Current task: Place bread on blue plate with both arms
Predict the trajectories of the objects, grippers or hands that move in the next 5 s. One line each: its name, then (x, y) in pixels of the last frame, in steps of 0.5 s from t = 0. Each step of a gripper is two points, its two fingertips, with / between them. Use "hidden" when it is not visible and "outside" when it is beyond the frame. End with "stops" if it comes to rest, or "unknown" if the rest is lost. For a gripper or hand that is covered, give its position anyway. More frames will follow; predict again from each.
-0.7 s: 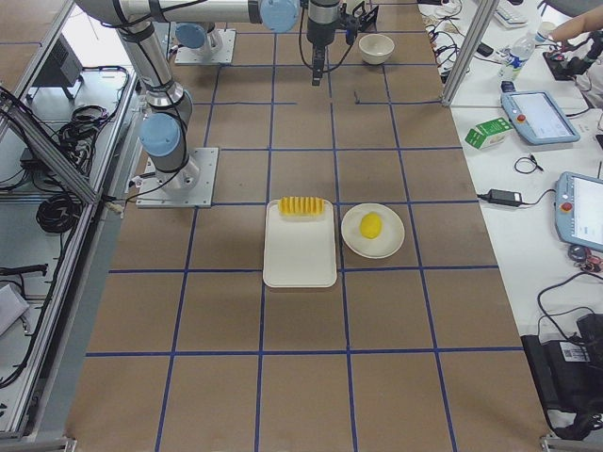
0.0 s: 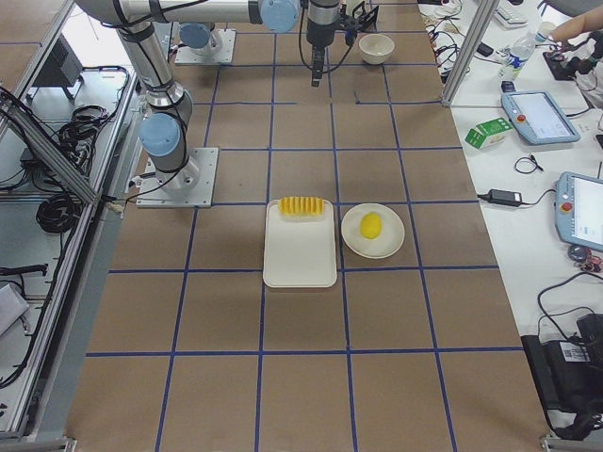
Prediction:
ridged yellow bread: (301, 205) (301, 205) (301, 205) (301, 205) (301, 205) (301, 205) (301, 205) (302, 205) (306, 201) (314, 192) (328, 150)
blue plate: hidden hidden hidden hidden (318, 2) (318, 2) hidden hidden hidden (312, 19) (324, 55)
right gripper: (315, 87)/(315, 82) (315, 112)/(315, 107) (316, 138)/(316, 133) (313, 165)/(313, 159) (310, 192)/(310, 185) (307, 208)/(307, 200) (305, 212)/(305, 203) (305, 212)/(305, 204) (308, 205)/(308, 200) (316, 196)/(316, 190) (329, 152)/(329, 148)
left gripper: outside outside outside outside outside outside outside outside outside (307, 6)/(310, 4) (320, 42)/(321, 40)

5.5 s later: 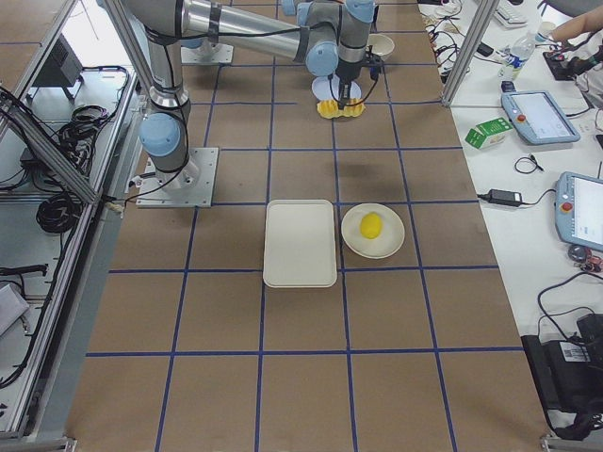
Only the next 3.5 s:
ridged yellow bread: (341, 109) (338, 102) (335, 94) (333, 89) (334, 96) stops
right gripper: (342, 110)/(342, 106) (339, 103)/(339, 99) (337, 95)/(337, 92) (335, 90)/(335, 86) (335, 95)/(335, 90) (337, 95)/(337, 91) (326, 92)/(326, 87) (313, 88)/(313, 83)
left gripper: (332, 77)/(332, 74) (331, 68)/(331, 65) (330, 59)/(330, 56) (330, 52)/(330, 48) outside outside outside outside

